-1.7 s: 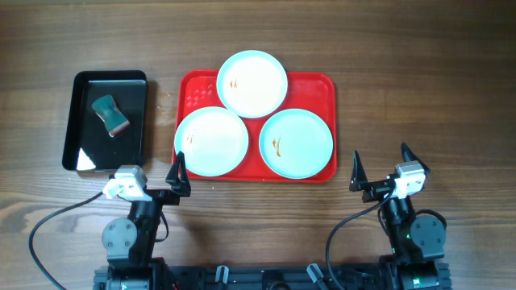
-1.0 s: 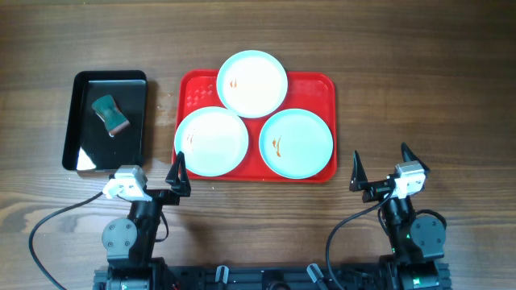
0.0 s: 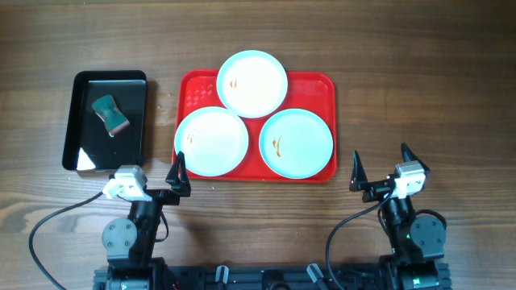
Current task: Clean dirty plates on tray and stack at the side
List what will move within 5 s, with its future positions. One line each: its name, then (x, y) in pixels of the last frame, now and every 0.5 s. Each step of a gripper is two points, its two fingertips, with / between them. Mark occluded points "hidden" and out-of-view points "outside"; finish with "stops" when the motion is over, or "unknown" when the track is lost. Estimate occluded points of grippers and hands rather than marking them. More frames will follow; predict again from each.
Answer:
green and pink sponge: (110, 115) (110, 115) (110, 115) (110, 115) (111, 116) (112, 117) (112, 117) (110, 112) (114, 119) (107, 106) (102, 95)
robot's left gripper: (140, 156)/(179, 156) (187, 158)/(204, 175) (122, 124)/(161, 102) (96, 117)/(121, 97) (100, 121)/(120, 106) (111, 119)/(117, 115) (103, 113)/(116, 104) (114, 117)/(114, 117) (108, 107)/(109, 107) (119, 120)/(119, 120) (122, 128)/(122, 128)

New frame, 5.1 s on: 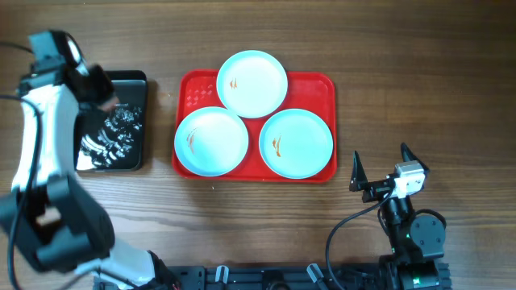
green and pink sponge: (102, 93) (95, 88) (89, 83) (114, 91) (182, 121) (219, 139) (204, 135) (201, 134) (201, 135) (208, 138) (217, 140)
robot's left gripper: (108, 101)/(108, 101) (93, 92)/(93, 91) (99, 99)/(99, 99) (113, 115)/(113, 115) (218, 133)/(218, 133) (220, 139)/(220, 139) (206, 135)/(207, 135) (203, 136)/(203, 136) (203, 136)/(203, 136) (203, 136)/(204, 136) (219, 142)/(219, 142)
robot's right gripper: (356, 152)/(401, 144) (356, 152)/(401, 144) (356, 152)/(401, 144) (356, 152)/(401, 144) (356, 152)/(401, 144) (347, 155)/(386, 141) (298, 101)/(331, 90) (235, 121)/(252, 121) (241, 127)/(253, 126) (244, 133)/(245, 133) (244, 134)/(244, 134)

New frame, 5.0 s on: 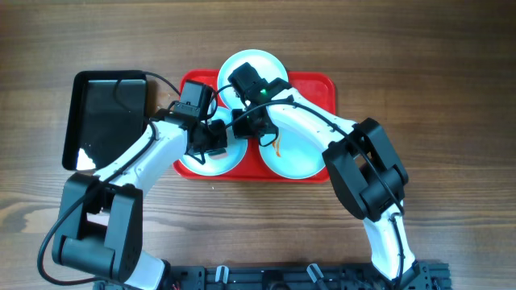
green and pink sponge: (217, 140) (213, 141) (189, 139) (189, 143) (190, 144) (194, 135) (188, 133) (187, 133) (200, 136) (202, 144) (200, 132)
light blue plate: (211, 140) (211, 140) (210, 140) (210, 140) (212, 136) (223, 119) (239, 104) (240, 101) (221, 133) (225, 130) (225, 131)
robot's left gripper: (219, 142)/(219, 142) (213, 142)/(214, 142) (186, 139)/(186, 139) (208, 136)/(208, 136) (179, 144)/(179, 144) (192, 137)/(193, 137) (186, 133)/(186, 133) (186, 134)/(186, 133) (200, 137)/(201, 137) (207, 144)/(207, 144) (207, 153)/(207, 153)
robot's right gripper: (244, 134)/(244, 134) (244, 134)/(244, 134) (244, 134)/(244, 134) (244, 134)/(244, 134) (244, 134)/(244, 134) (262, 107)/(262, 107) (275, 91)/(275, 91) (261, 99)/(261, 99) (254, 126)/(255, 126) (261, 128)/(261, 128) (260, 132)/(261, 132)

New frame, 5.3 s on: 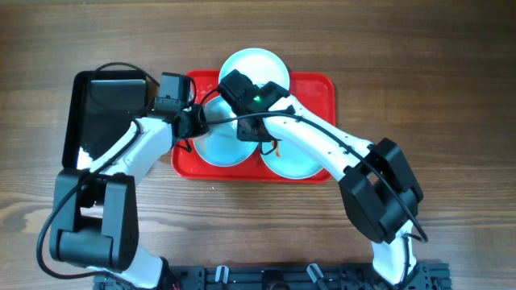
green and pink sponge: (198, 126) (198, 146) (193, 138) (191, 132) hidden (191, 131) (191, 131) (191, 131) (191, 131) (213, 138) (236, 144)
light blue plate: (225, 131) (224, 138) (231, 117) (247, 85) (246, 84) (254, 97) (405, 80) (395, 103) stops
light blue plate: (296, 143) (296, 143) (296, 143) (296, 143) (296, 143) (296, 143) (296, 143) (296, 143) (296, 143) (269, 143) (244, 141)
light blue plate: (254, 81) (254, 81) (254, 81) (254, 81) (254, 81) (254, 81) (254, 81) (254, 81) (254, 81) (244, 70) (235, 59)
robot's left gripper: (197, 122)/(197, 122) (209, 160)/(209, 160) (182, 124)/(182, 124) (191, 132)/(191, 132) (191, 133)/(191, 132) (191, 133)/(191, 133) (191, 133)/(192, 133) (191, 132)/(192, 132) (191, 133)/(192, 133) (200, 135)/(201, 135) (240, 147)/(240, 147)
robot's right gripper: (260, 132)/(261, 132) (261, 134)/(261, 134) (261, 134)/(261, 134) (278, 81)/(279, 81) (261, 70)/(262, 70) (280, 83)/(281, 83) (442, 93)/(443, 93) (382, 105)/(406, 130) (312, 122)/(331, 122) (287, 140)/(287, 140) (276, 138)/(277, 138)

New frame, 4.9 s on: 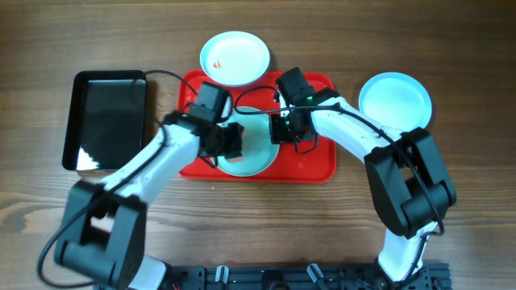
green and pink sponge: (234, 144) (247, 144) hidden (236, 133) (218, 132) hidden (235, 148) hidden hidden (230, 141) (218, 144)
light blue plate: (244, 142) (243, 135) (239, 135) (239, 138) (238, 138) (236, 141) (236, 140) (232, 137) (235, 141) stops
robot's left gripper: (233, 143)/(233, 143) (242, 138)/(242, 138) (215, 128)/(215, 128) (243, 135)/(243, 135) (208, 131)/(208, 131) (216, 120)/(216, 120) (232, 148)/(232, 148) (205, 136)/(205, 136) (179, 118)/(179, 118) (232, 142)/(232, 142) (213, 144)/(213, 144)

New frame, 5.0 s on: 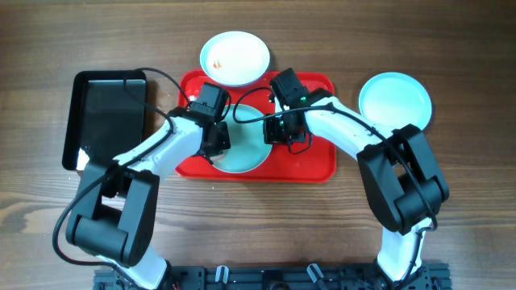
green and pink sponge: (218, 144) hidden hidden (212, 130) (218, 132) (220, 132) (222, 133) (222, 133) (219, 135) (209, 146) (209, 146)
light blue plate: (236, 138) (237, 137) (257, 127) (306, 104) (333, 87) (365, 82) (397, 77) (398, 98) stops
robot's left gripper: (213, 144)/(213, 144) (197, 111)/(197, 111) (202, 111)/(202, 111) (207, 123)/(207, 123) (223, 133)/(223, 133) (223, 133)/(223, 133) (223, 132)/(223, 132) (223, 132)/(223, 132) (218, 134)/(218, 134) (206, 144)/(206, 144) (206, 144)/(206, 144)
robot's right gripper: (271, 140)/(272, 140) (270, 140)/(271, 140) (280, 142)/(280, 142) (345, 91)/(345, 91) (333, 64)/(333, 63) (325, 59)/(325, 59) (437, 89)/(437, 89) (423, 102)/(445, 118) (277, 79)/(292, 83) (243, 88)/(257, 98) (249, 85)/(255, 89)

